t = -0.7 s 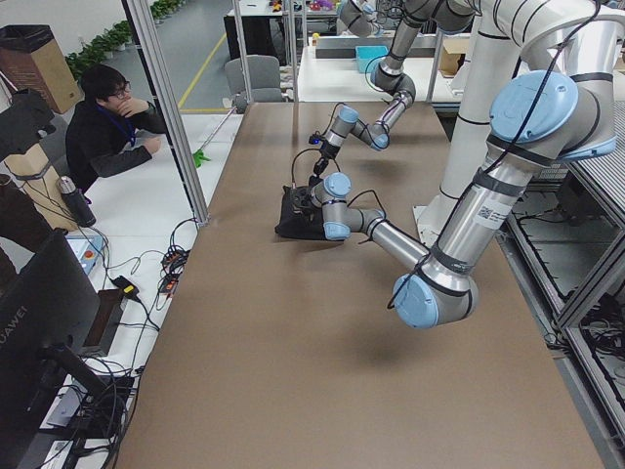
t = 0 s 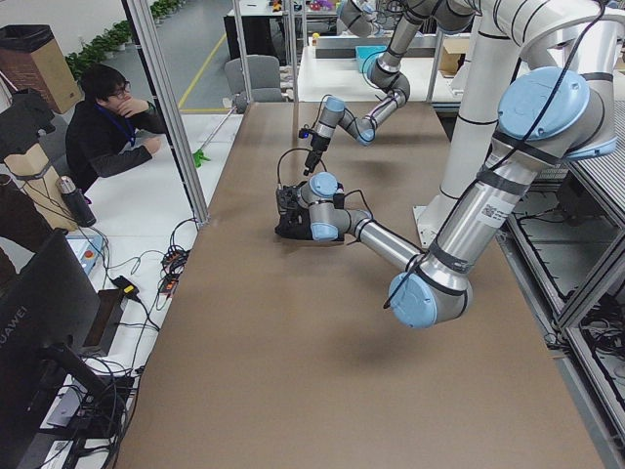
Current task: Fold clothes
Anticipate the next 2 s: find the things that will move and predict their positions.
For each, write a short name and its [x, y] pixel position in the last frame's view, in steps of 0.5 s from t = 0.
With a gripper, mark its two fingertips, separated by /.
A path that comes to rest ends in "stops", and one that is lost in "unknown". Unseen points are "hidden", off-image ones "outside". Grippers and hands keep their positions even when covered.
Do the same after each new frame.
left gripper: [296, 224]/[301, 221] [284, 233]/[290, 231] [273, 243]/[279, 241] [262, 252]/[269, 251] [257, 254]/[264, 253]
right gripper: [304, 175]/[307, 176] [302, 180]/[305, 181] [301, 185]/[303, 187] [299, 190]/[302, 192] [270, 179]/[273, 180]

